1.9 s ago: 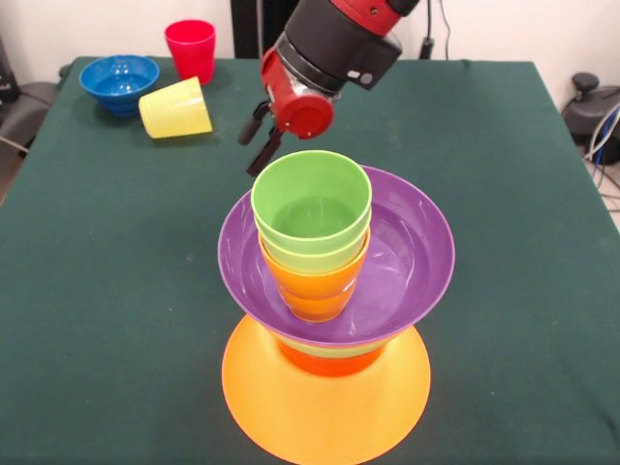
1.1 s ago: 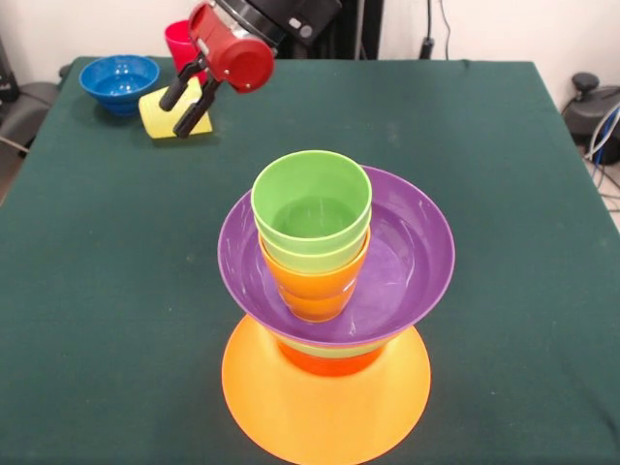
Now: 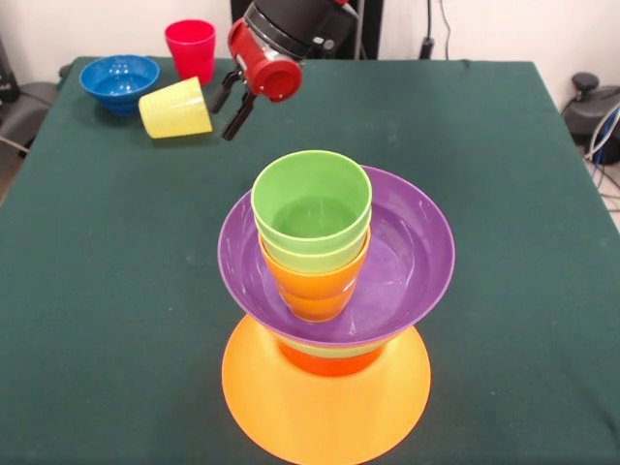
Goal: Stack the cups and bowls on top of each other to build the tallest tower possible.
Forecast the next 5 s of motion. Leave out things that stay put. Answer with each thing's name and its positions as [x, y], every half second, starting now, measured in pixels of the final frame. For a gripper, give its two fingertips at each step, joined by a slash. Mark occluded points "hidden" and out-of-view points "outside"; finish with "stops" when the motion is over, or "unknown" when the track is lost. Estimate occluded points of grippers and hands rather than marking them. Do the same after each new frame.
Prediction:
yellow cup: [175, 109] [175, 109] [175, 109] [175, 109] [175, 109] [175, 109] [176, 109] [176, 109] [159, 111] [158, 111] [157, 116]
gripper: [223, 134]/[214, 114] [217, 121]/[209, 101] [213, 110]/[204, 91] [232, 116]/[223, 98] [232, 123]/[223, 105] [212, 127]/[204, 109] [209, 128]/[200, 110] [201, 128]/[194, 111] [182, 120]/[182, 120] [182, 118]/[182, 118] [185, 124]/[185, 124]

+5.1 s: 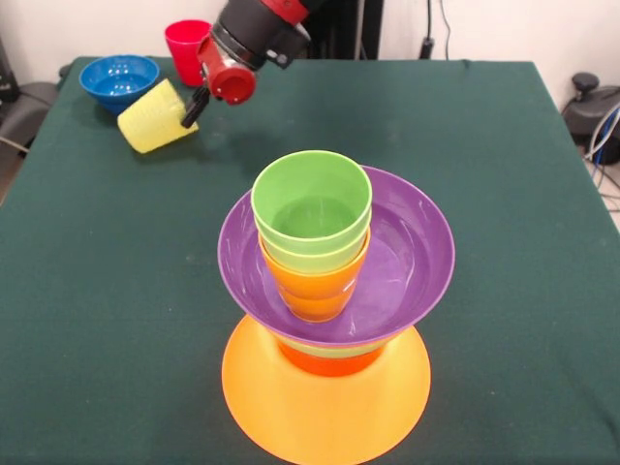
yellow cup: [157, 117] [176, 106] [192, 103] [186, 94] [180, 51] [177, 14] [191, 18] [242, 23] [300, 24] [328, 63] [334, 86]
gripper: [182, 121]/[182, 121] [190, 105]/[190, 105] [208, 103]/[208, 103] [201, 94]/[201, 94] [194, 31]/[194, 31] outside outside outside outside [390, 36]/[390, 36] [388, 66]/[388, 66]

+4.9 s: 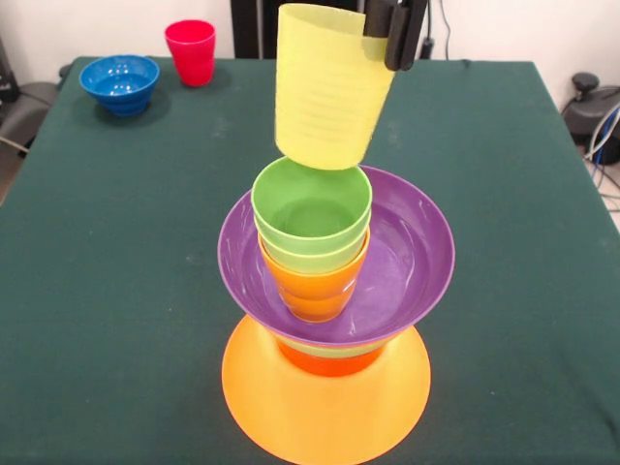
yellow cup: [333, 84] [335, 94] [352, 100] [355, 91] [341, 102] [329, 110] [314, 160] [313, 171] [309, 192] [308, 197] [308, 197]
gripper: [389, 63]/[389, 63] [389, 70]/[389, 70] [416, 65]/[416, 65] [421, 52]/[421, 52] [403, 67]/[403, 67] [387, 79]/[387, 79] [378, 80]/[366, 73] [370, 92]/[314, 56] [359, 97]/[304, 62] [364, 70]/[306, 36] [337, 45]/[283, 12]

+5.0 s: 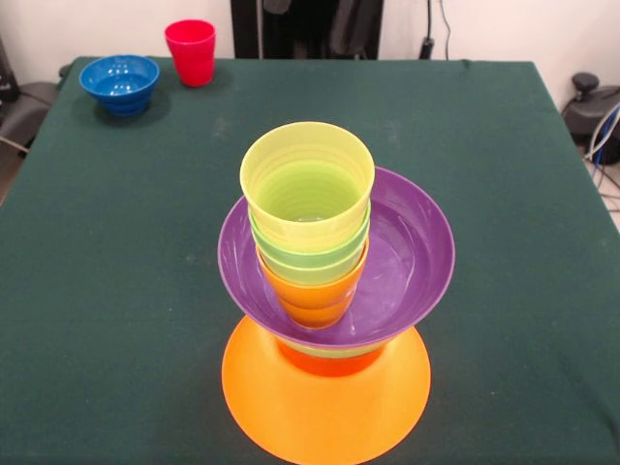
gripper: [337, 45]/[283, 12] [204, 93]/[170, 62] [115, 125]/[94, 98] [112, 104]/[96, 80] [127, 72]/[113, 49] [98, 78]/[87, 57] [92, 109]/[81, 90] [129, 109]/[117, 90] [136, 106]/[123, 87] [136, 105]/[123, 87] [145, 104]/[131, 87]

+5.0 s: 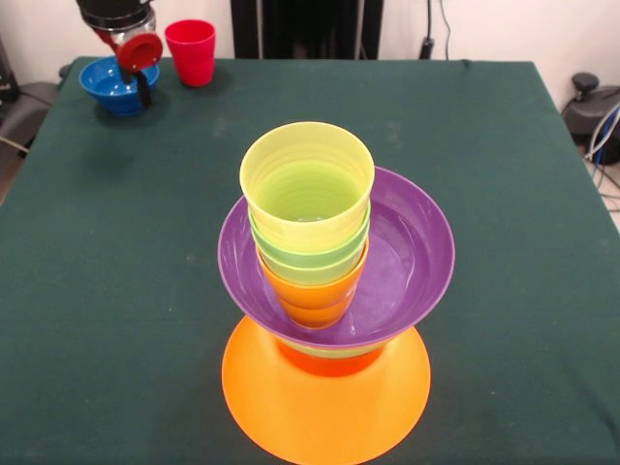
blue bowl: [119, 84] [118, 83] [116, 82] [114, 80] [111, 80] [111, 80] [111, 80] [111, 80] [118, 78] [130, 73] [139, 69]
gripper: [140, 102]/[126, 84] [157, 112]/[143, 95] [169, 115]/[154, 99] [171, 114]/[156, 98] [139, 105]/[124, 88] [109, 94]/[95, 77] [110, 95]/[98, 78] [126, 94]/[114, 78] [145, 101]/[133, 85] [164, 101]/[161, 98] [157, 98]/[157, 97]

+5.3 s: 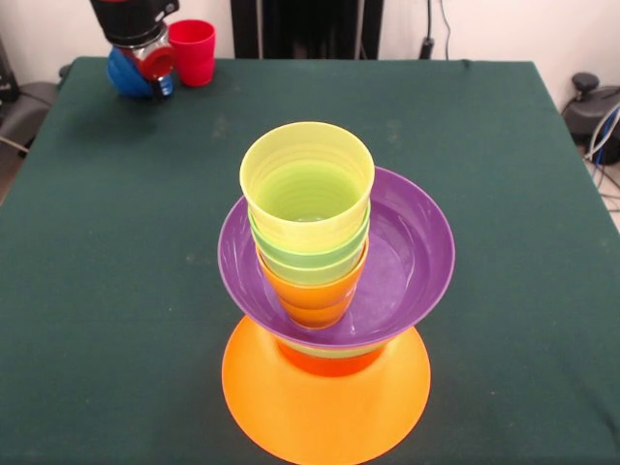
blue bowl: [139, 69] [117, 81] [96, 83] [94, 73] [103, 60] [129, 46] [156, 56] [186, 45] [223, 12] [266, 0] [294, 0]
gripper: [156, 98]/[155, 97] [145, 93]/[145, 93] [130, 86]/[130, 86] [126, 77]/[126, 77] [138, 60]/[138, 60] [171, 41]/[171, 41] [203, 51]/[203, 51] [239, 44]/[239, 44] outside outside outside

